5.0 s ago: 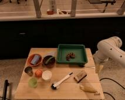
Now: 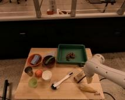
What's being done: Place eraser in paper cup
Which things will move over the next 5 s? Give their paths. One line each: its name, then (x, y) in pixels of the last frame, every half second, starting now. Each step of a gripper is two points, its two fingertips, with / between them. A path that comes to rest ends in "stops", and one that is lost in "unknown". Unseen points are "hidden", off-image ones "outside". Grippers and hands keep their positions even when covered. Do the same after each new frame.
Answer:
robot's right gripper: (89, 83)/(82, 69) (88, 83)/(81, 70) (88, 84)/(81, 71) (88, 84)/(80, 71) (88, 84)/(80, 72) (88, 85)/(80, 72) (88, 85)/(80, 72) stops

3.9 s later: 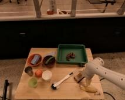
wooden block eraser: (80, 77) (80, 77) (80, 77) (80, 77) (80, 77) (79, 76) (79, 75) (78, 74) (77, 73) (76, 72) (75, 71)
robot's right gripper: (87, 85)/(80, 73) (87, 85)/(80, 73) (87, 86)/(80, 73) (87, 85)/(79, 73) (87, 84)/(79, 73) (84, 80)/(81, 76) (83, 77)/(82, 76) (83, 75)/(82, 75) (82, 74)/(82, 73) (81, 72)/(80, 71) (80, 70)/(79, 69)

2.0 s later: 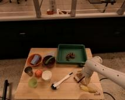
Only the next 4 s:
wooden block eraser: (80, 77) (79, 76) (79, 75) (78, 74) (77, 73) (76, 72) (75, 71) (75, 70) (74, 68)
robot's right gripper: (87, 84)/(79, 73) (84, 80)/(81, 76) (83, 77)/(82, 76) (83, 75)/(82, 75) (82, 74)/(82, 73) (81, 72)/(80, 71) (80, 70)/(79, 69) (78, 68)/(77, 67) (75, 67)/(74, 66)

